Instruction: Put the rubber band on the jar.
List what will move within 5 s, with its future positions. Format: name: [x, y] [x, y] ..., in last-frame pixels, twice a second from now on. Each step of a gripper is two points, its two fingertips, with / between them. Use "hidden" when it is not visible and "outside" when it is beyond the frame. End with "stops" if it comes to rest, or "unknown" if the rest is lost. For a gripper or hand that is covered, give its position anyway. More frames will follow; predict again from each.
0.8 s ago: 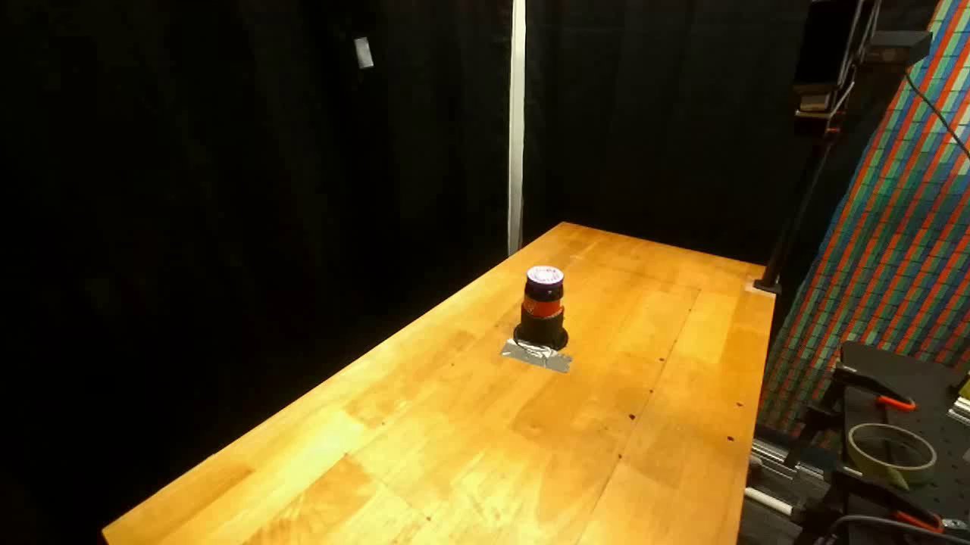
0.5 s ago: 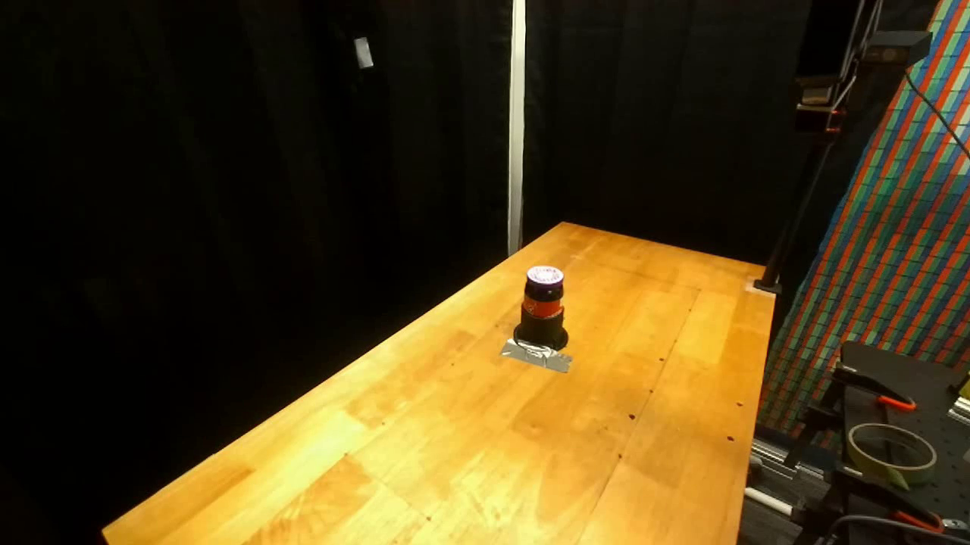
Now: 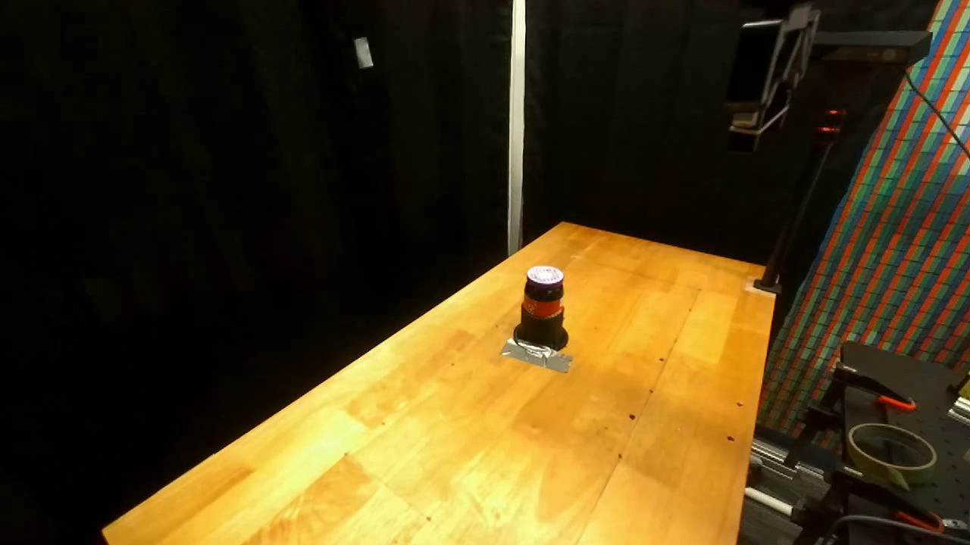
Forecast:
thin tan rubber band: [746, 127] [618, 200] [589, 226] [566, 250] [553, 255] [544, 257] [539, 268] [543, 275] [552, 279] [559, 283] [558, 289]
gripper: [767, 126]/[742, 147] [628, 203]/[596, 219] [588, 249]/[557, 268] [576, 266]/[545, 285] [570, 255]/[538, 273] [560, 258]/[527, 275] [556, 268]/[523, 285] [556, 276]/[523, 292] [577, 277]/[546, 292] [588, 290]/[559, 304] [586, 300]/[573, 307]

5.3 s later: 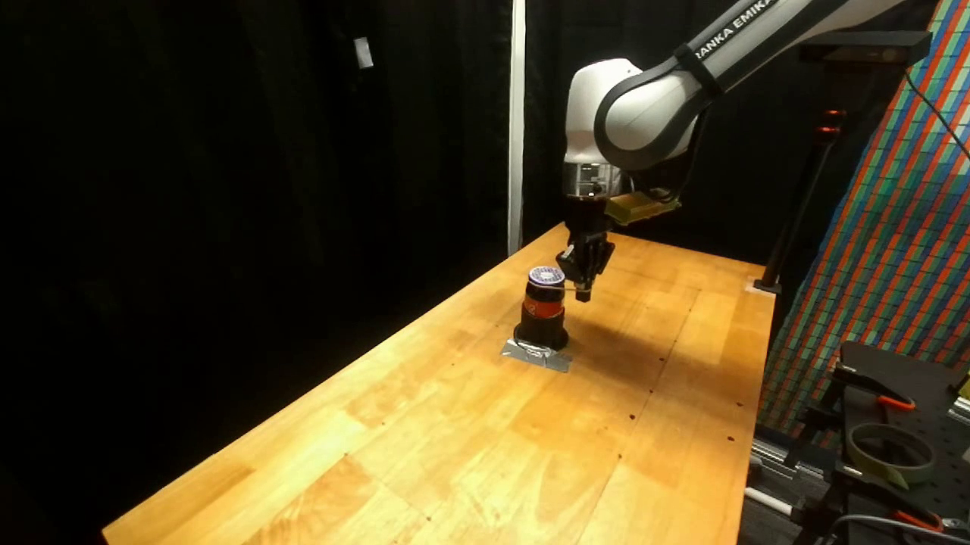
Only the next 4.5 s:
gripper: [584, 300]/[582, 300] [589, 314]/[589, 314] [583, 312]/[582, 313] [579, 303]/[578, 303] [577, 298]/[576, 298] [581, 295]/[581, 295] [582, 298]/[581, 298] [586, 305]/[585, 306] [567, 293]/[567, 293] [557, 286]/[557, 286]

